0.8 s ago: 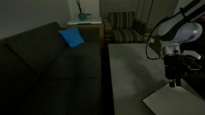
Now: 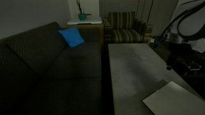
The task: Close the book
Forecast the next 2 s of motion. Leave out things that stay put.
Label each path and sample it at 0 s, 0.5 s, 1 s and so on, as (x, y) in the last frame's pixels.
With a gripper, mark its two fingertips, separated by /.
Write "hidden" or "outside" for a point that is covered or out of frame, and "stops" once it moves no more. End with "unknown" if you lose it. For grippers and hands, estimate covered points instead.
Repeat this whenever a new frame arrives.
black robot gripper: (168, 70)/(169, 68) (174, 70)/(175, 69) (178, 73)/(179, 72) (181, 76)/(184, 75) (184, 78)/(190, 78)

